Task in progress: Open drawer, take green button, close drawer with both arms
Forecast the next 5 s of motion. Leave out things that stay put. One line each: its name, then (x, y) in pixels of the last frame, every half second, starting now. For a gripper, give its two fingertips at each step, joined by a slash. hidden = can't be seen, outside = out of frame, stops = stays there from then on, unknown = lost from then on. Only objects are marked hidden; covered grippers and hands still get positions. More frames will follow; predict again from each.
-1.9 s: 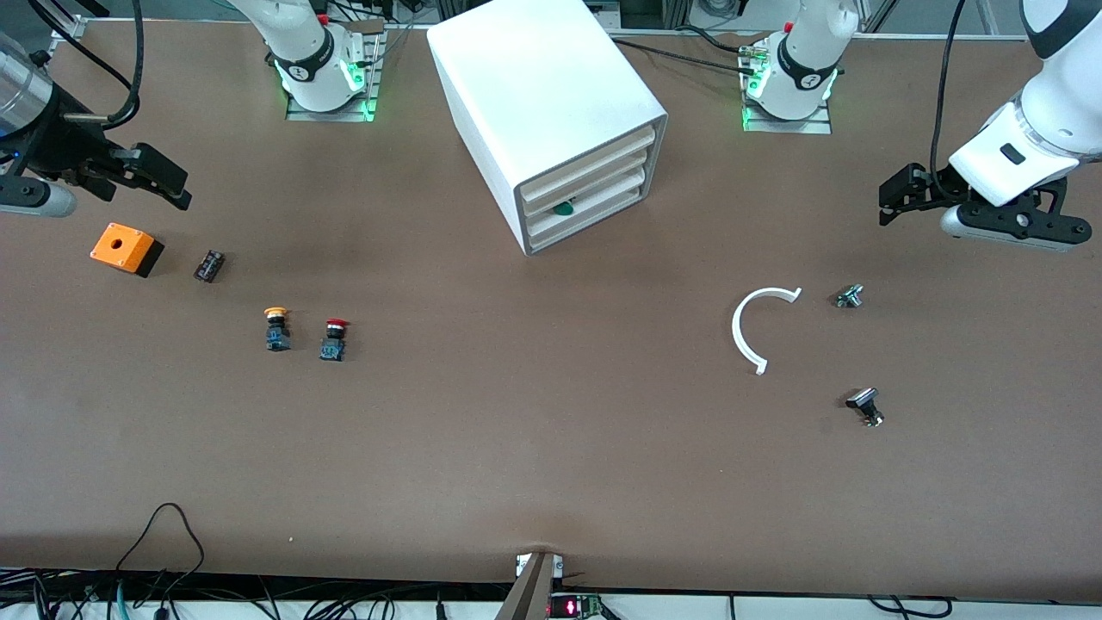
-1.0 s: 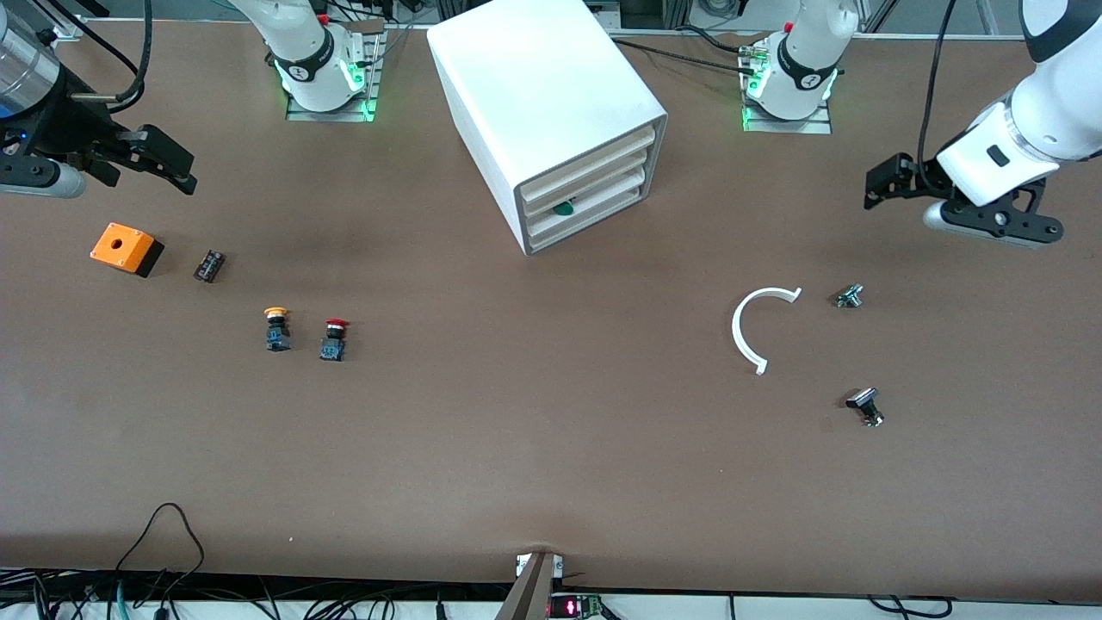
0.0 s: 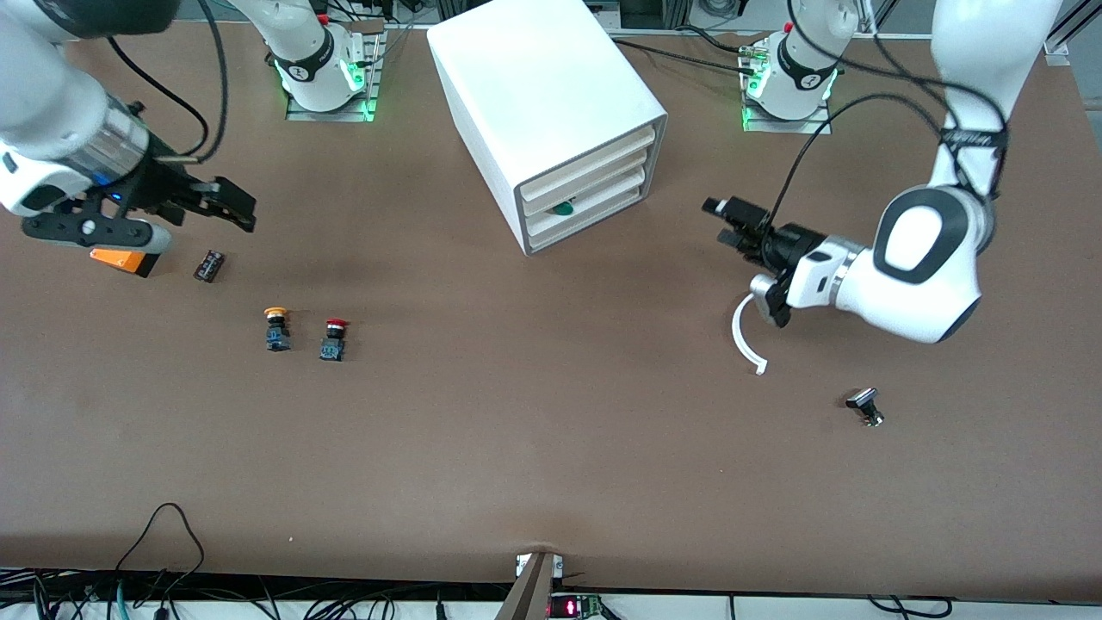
green push button: (563, 201) (563, 201) (563, 201) (563, 201) (563, 201) (563, 201) (573, 216) (600, 250) (616, 274) stops
white drawer: (561, 174) (561, 174) (561, 174) (561, 174) (561, 174) (561, 174) (570, 185) (596, 218) (611, 238) stops
robot's left gripper: (706, 204)/(719, 232) (661, 229)/(664, 256) (620, 218)/(620, 243) (612, 207)/(611, 225) (598, 189)/(598, 202) (596, 193)/(596, 196) (604, 210)/(604, 213) (632, 247)/(632, 250) (649, 265)/(650, 269) (659, 261)/(661, 282) (694, 268)/(708, 290)
robot's right gripper: (183, 219)/(248, 226) (257, 234)/(318, 244) (294, 245)/(353, 255) (336, 244)/(394, 255) (371, 247)/(429, 259) (406, 254)/(463, 268) (453, 272)/(509, 287) (506, 278)/(559, 292) (556, 263)/(605, 279) (586, 256)/(632, 272) (595, 253)/(640, 268)

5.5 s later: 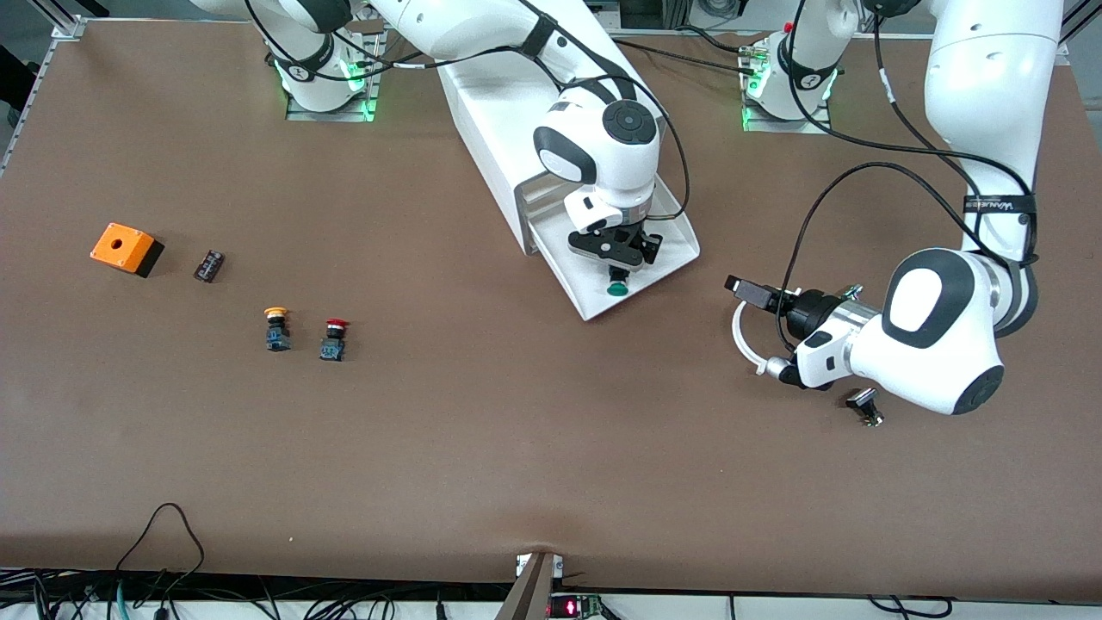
green push button: (616, 274) (610, 285) (604, 296) (598, 308) (527, 339) hidden (394, 357) (386, 350) (378, 343) stops
white drawer: (611, 238) (611, 238) (611, 238) (611, 238) (611, 238) (611, 238) (608, 233) (592, 213) (575, 192) (566, 180) (564, 178)
robot's left gripper: (729, 281)/(763, 292) (750, 303)/(802, 321) (791, 331)/(846, 345) (788, 336)/(845, 344) (761, 354)/(817, 350) (672, 357)/(721, 344) (670, 338)/(713, 322) (642, 304)/(680, 282) (608, 273)/(644, 252) (576, 230)/(612, 209) (572, 224)/(608, 202)
robot's right gripper: (600, 255)/(636, 267) (610, 260)/(630, 265) (610, 266)/(630, 271) (591, 285)/(613, 293) (498, 317)/(522, 323) (416, 338)/(441, 339) (368, 339)/(391, 340) (356, 331)/(377, 332) (350, 326)/(383, 329) (328, 328)/(376, 333) (273, 320)/(328, 322)

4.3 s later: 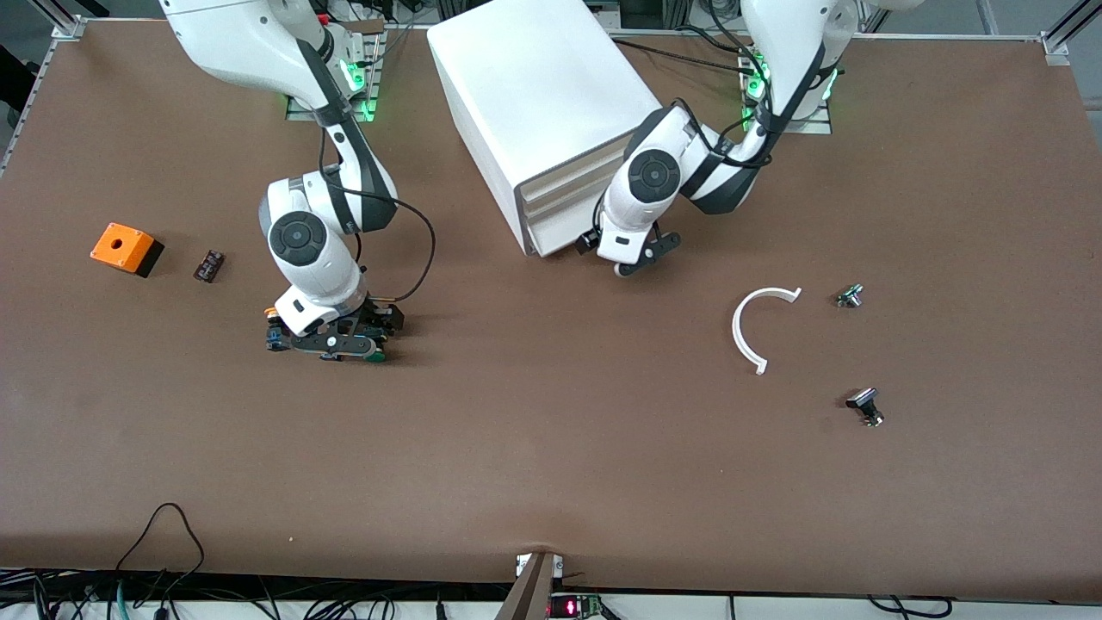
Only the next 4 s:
robot's left gripper: (586, 245)/(623, 223) (572, 224)/(608, 202) (572, 224)/(609, 202) (632, 252)/(679, 236) (724, 269)/(782, 266) (857, 240)/(926, 254) (907, 233)/(973, 249) stops
robot's right gripper: (341, 328)/(387, 332) (299, 327)/(351, 331) (252, 308)/(310, 310) (197, 264)/(258, 267) (143, 236)/(206, 240) (128, 213)/(197, 216) (107, 201)/(180, 205) (108, 198)/(180, 201) (116, 197)/(185, 201)

